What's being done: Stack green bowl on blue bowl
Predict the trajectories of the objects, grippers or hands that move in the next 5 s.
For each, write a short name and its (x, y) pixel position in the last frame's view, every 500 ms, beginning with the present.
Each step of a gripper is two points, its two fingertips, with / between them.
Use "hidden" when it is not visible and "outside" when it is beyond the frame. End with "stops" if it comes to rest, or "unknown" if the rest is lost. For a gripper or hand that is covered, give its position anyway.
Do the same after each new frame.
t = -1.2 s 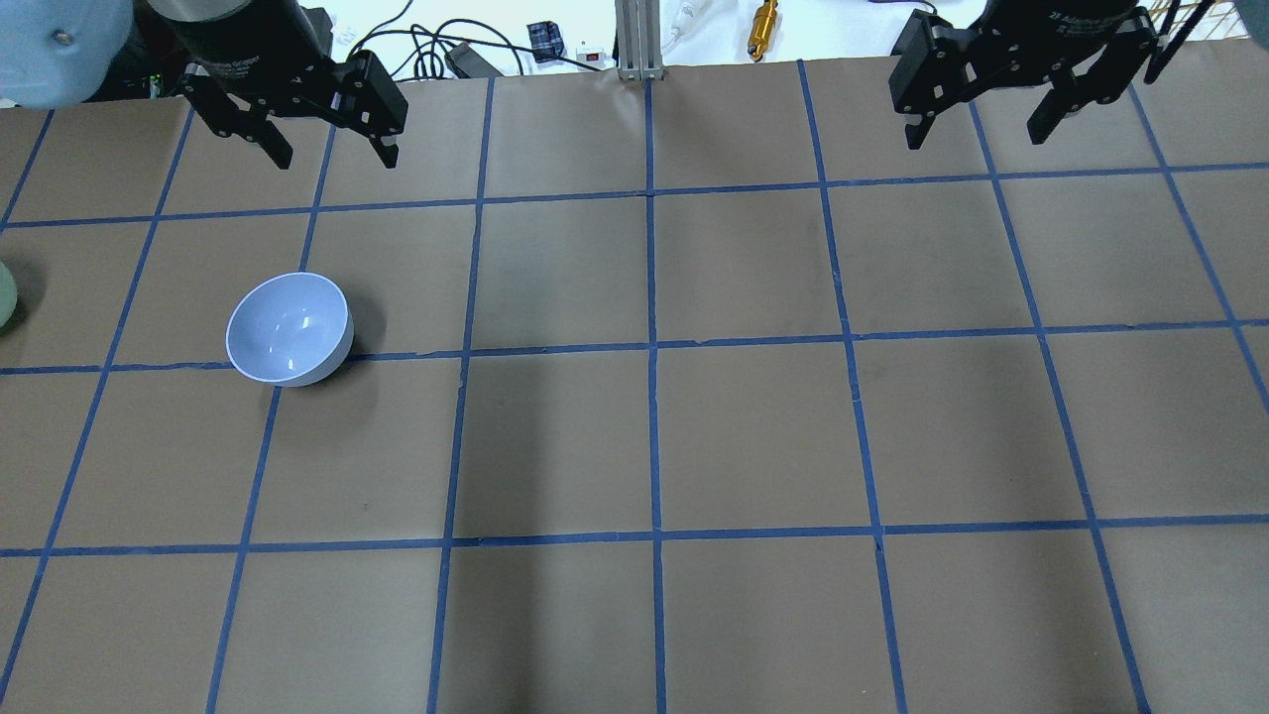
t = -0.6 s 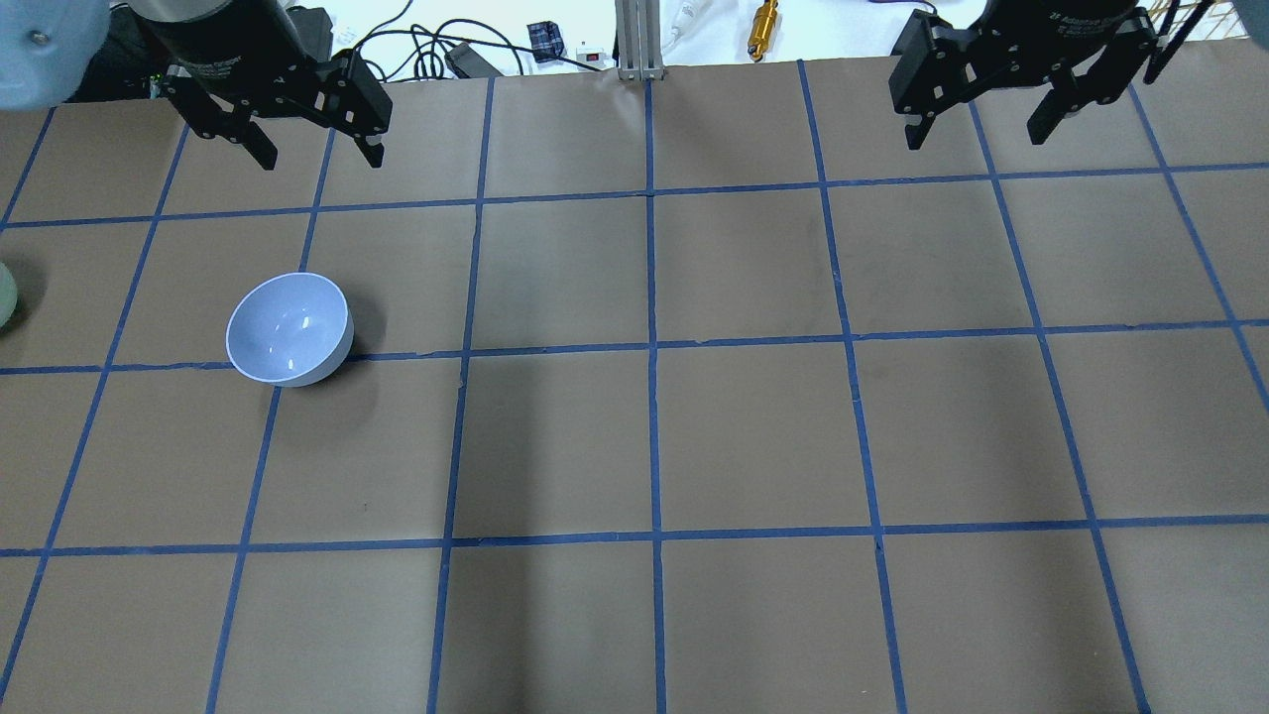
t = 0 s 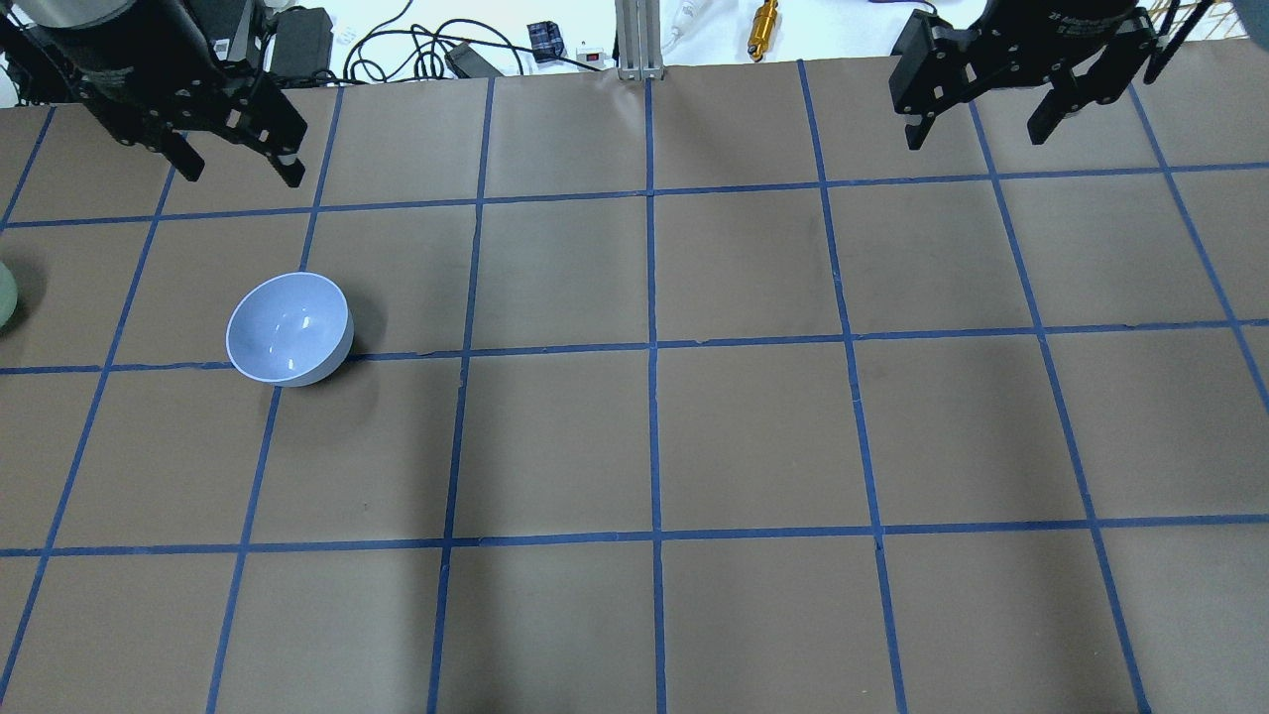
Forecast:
green bowl: (0, 296) (0, 296) (0, 296) (0, 296) (0, 296) hidden hidden (0, 214) (88, 244) (188, 277) (240, 294)
robot's left gripper: (155, 180)/(246, 193) outside/(26, 251) outside outside outside outside outside outside (72, 290)/(74, 292) (222, 318)/(224, 320) (278, 338)/(280, 340)

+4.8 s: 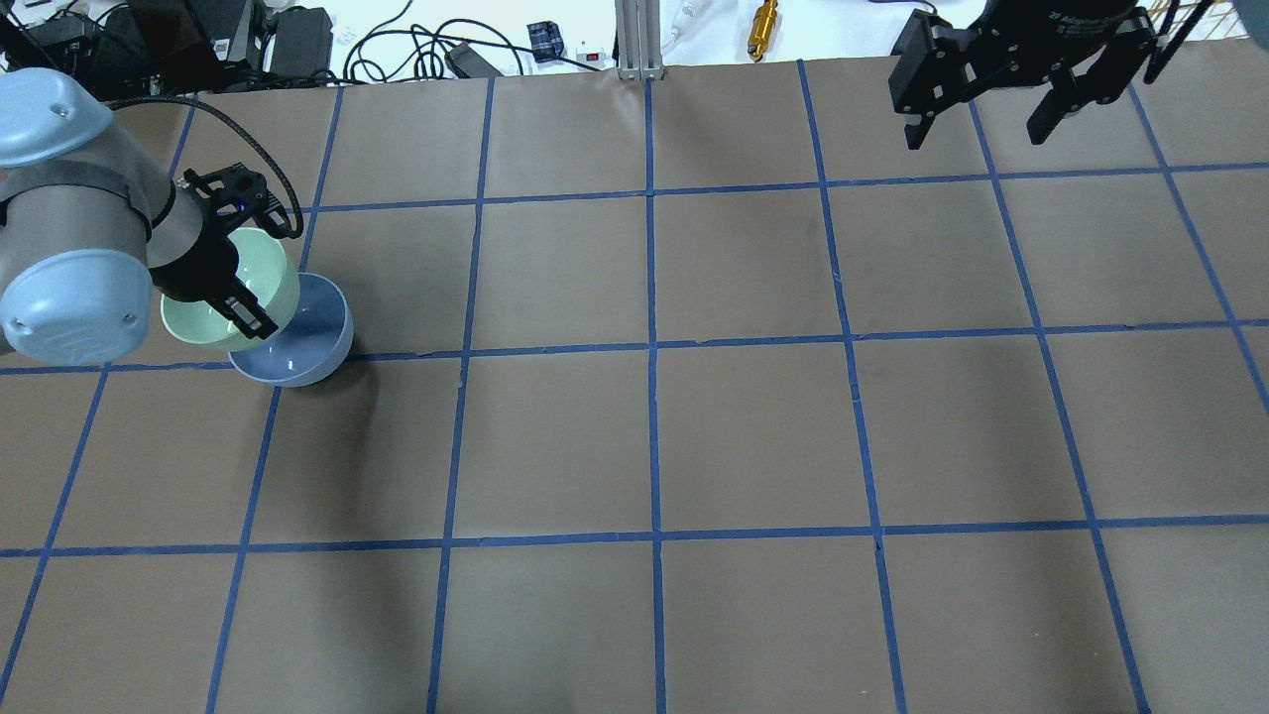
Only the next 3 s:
green bowl: (230, 290) (258, 303) (283, 323) stops
robot's left gripper: (266, 332)/(268, 334) (286, 334)/(294, 342) (230, 269)/(273, 310) (172, 235)/(234, 282) (205, 254)/(296, 274) (295, 243)/(395, 248) (302, 236)/(403, 240)

